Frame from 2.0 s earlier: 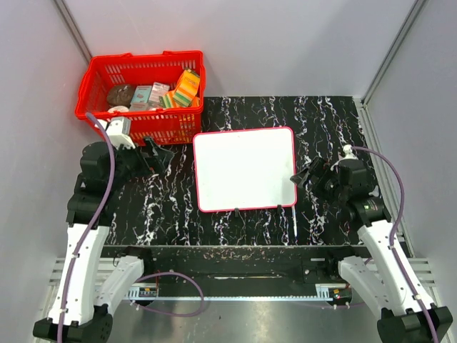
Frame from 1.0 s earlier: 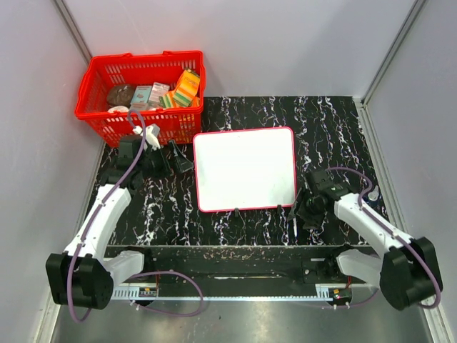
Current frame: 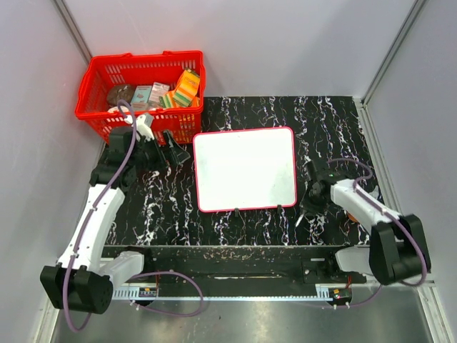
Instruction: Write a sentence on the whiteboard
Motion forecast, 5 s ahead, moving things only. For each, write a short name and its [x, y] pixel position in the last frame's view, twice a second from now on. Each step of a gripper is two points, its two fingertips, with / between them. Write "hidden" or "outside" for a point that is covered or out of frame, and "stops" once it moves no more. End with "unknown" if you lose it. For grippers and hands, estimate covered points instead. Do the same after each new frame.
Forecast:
white marker with blue cap: [305, 212] [311, 172] [306, 147] [308, 144] [308, 144] [304, 137] [306, 140] [307, 141] [308, 142] [306, 143] [303, 143]
robot's left gripper: [169, 159]/[188, 154] [207, 164]/[224, 165] [284, 178]/[296, 183] [293, 173]/[300, 176] [297, 171]/[297, 171] [294, 168]/[294, 168] [295, 171]/[295, 171] [287, 171]/[296, 177] [199, 154]/[215, 153] [181, 170]/[195, 166] [198, 165]/[204, 164]
robot's right gripper: [304, 214]/[304, 214] [309, 177]/[309, 177] [296, 155]/[296, 155] [296, 157]/[296, 157] [295, 155]/[300, 160] [293, 150]/[301, 155] [292, 148]/[294, 150] [292, 152]/[292, 152] [300, 149]/[300, 149] [297, 148]/[297, 148] [295, 146]/[295, 146]

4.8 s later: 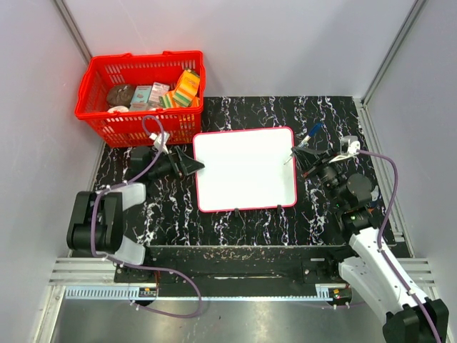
pink-framed whiteboard: [245, 169] [250, 169] [253, 169] [258, 168] [261, 168] [259, 169] [260, 168] stops
white marker with blue cap: [303, 143] [302, 143] [303, 144] [302, 146] [301, 147] [299, 148] [294, 148] [293, 148] [293, 149] [294, 147] [257, 145]
robot's left gripper: [195, 167]/[203, 164] [203, 165]/[204, 165] [212, 162]/[212, 162] [215, 158]/[215, 158] [221, 166]/[221, 166] [218, 171]/[218, 171] [217, 168]/[217, 168] [218, 161]/[218, 161] [216, 162]/[217, 163] [216, 170]/[217, 170] [212, 171]/[214, 172]
robot's right gripper: [296, 147]/[296, 147] [295, 147]/[295, 147] [296, 147]/[296, 147] [295, 149]/[295, 149] [295, 150]/[295, 150] [294, 152]/[294, 152] [287, 152]/[287, 152] [287, 151]/[287, 151] [288, 152]/[288, 152] [290, 151]/[290, 151] [251, 149]/[251, 149]

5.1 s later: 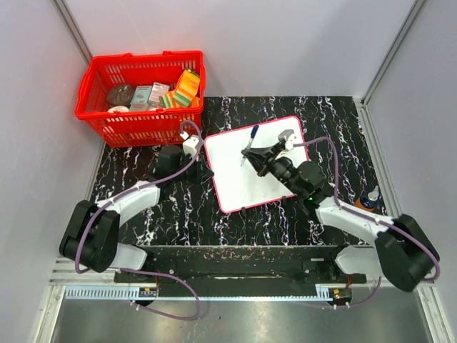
white marker with blue cap: [249, 146] [236, 146] [237, 140] [248, 132] [258, 127] [258, 130] [263, 128] [260, 132] [258, 136] [259, 140] [255, 141]
robot's left gripper: [211, 172]/[213, 173] [210, 170]/[211, 170] [210, 176]/[210, 176] [198, 169]/[210, 175] [223, 140]/[233, 158] [246, 145]/[250, 160] [252, 153]/[252, 153] [246, 153]/[246, 153] [243, 160]/[243, 160] [243, 164]/[243, 164] [243, 164]/[242, 170]
robot's right gripper: [246, 148]/[246, 148] [233, 148]/[233, 148] [234, 142]/[234, 142] [241, 134]/[241, 134] [250, 130]/[250, 130] [250, 139]/[250, 139] [250, 139]/[253, 138] [245, 160]/[254, 143] [245, 158]/[251, 145] [241, 155]/[244, 145] [240, 149]/[240, 148]

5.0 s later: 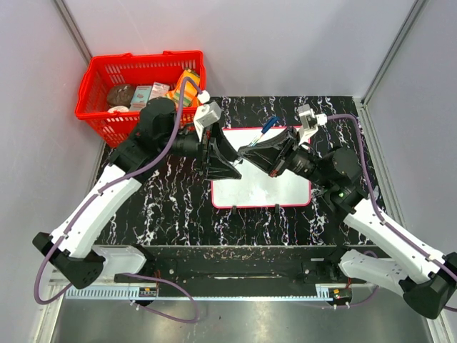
white marker with blue cap: [255, 141] [275, 141] [272, 137] [266, 134] [249, 134] [234, 140] [235, 141] [235, 141] [237, 143] [240, 142] [240, 141]
robot's left gripper: [243, 160]/[242, 173] [205, 146]/[218, 152] [208, 160]/[220, 156] [221, 154]/[223, 154] [223, 155]/[223, 155] [222, 156]/[222, 156] stops
robot's right gripper: [239, 149]/[239, 148] [263, 142]/[263, 142] [265, 137]/[265, 137] [259, 133]/[260, 133] [242, 134]/[242, 134] [232, 138]/[232, 138] [233, 139]/[233, 139] [232, 139]/[233, 139] [235, 144]/[235, 144] [239, 140]/[239, 140] [238, 140]/[238, 140]

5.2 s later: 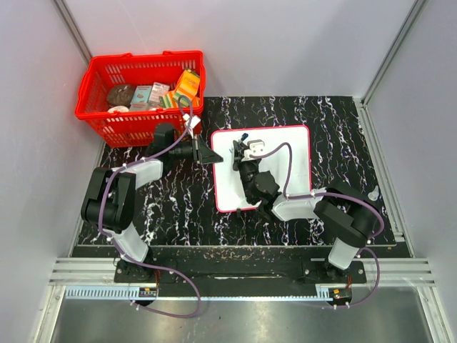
white marker with blue cap: [240, 141] [242, 144] [244, 148] [245, 151] [249, 149] [261, 137] [253, 144] stops
robot's right gripper: [238, 140]/[238, 140] [239, 143]/[240, 143] [240, 145]/[240, 145] [241, 150]/[241, 150] [244, 146]/[244, 146] [254, 137]/[254, 137] [245, 149]/[245, 149] [248, 143]/[248, 143] [248, 144]/[249, 144] [246, 146]/[246, 146] [249, 151]/[249, 151]

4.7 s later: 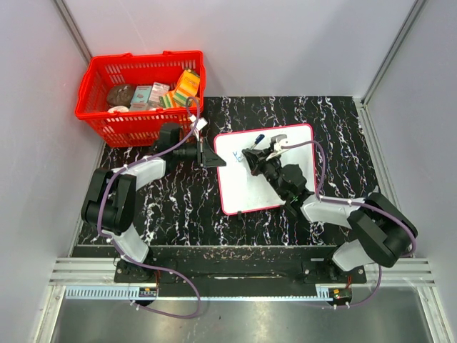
white marker with blue cap: [251, 147] [253, 145] [255, 144] [257, 145] [258, 146] [258, 147] [259, 149] [261, 148] stops
robot's right gripper: [246, 149]/[246, 149] [250, 148]/[250, 148] [250, 146]/[250, 146] [253, 146]/[254, 146] [253, 145]/[254, 145] [253, 149]/[253, 149] [254, 150]/[254, 150] [256, 149]/[256, 149] stops

